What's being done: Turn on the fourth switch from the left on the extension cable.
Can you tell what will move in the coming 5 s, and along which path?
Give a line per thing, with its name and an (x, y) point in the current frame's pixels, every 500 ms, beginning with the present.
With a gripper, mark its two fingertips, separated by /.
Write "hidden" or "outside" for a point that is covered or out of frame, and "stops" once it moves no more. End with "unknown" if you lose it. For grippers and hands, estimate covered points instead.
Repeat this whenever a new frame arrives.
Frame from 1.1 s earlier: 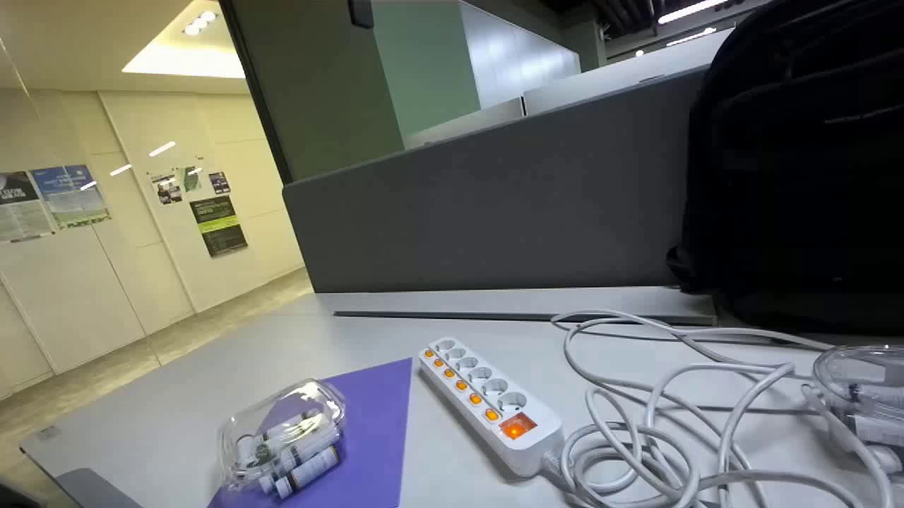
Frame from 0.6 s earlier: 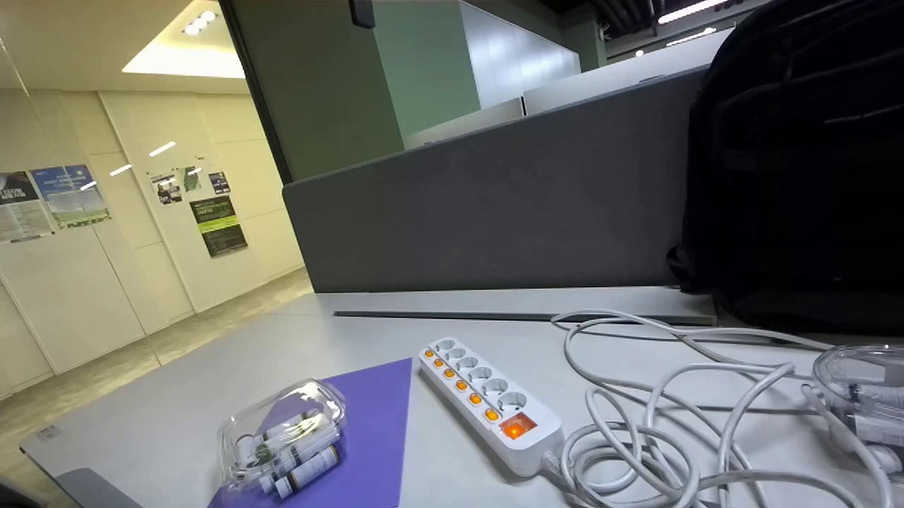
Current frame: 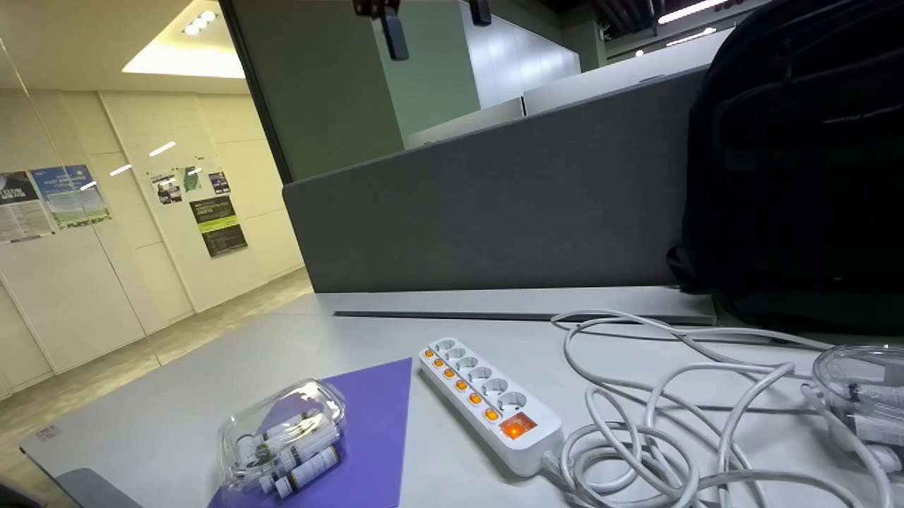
gripper: (484, 27)/(407, 59) (468, 174)/(406, 186) (446, 243)/(388, 247) (454, 257)/(397, 261) (462, 309)/(436, 310) (451, 342)/(451, 342) (451, 356)/(451, 356) (453, 378)/(452, 378) (456, 376)/(455, 376) stops

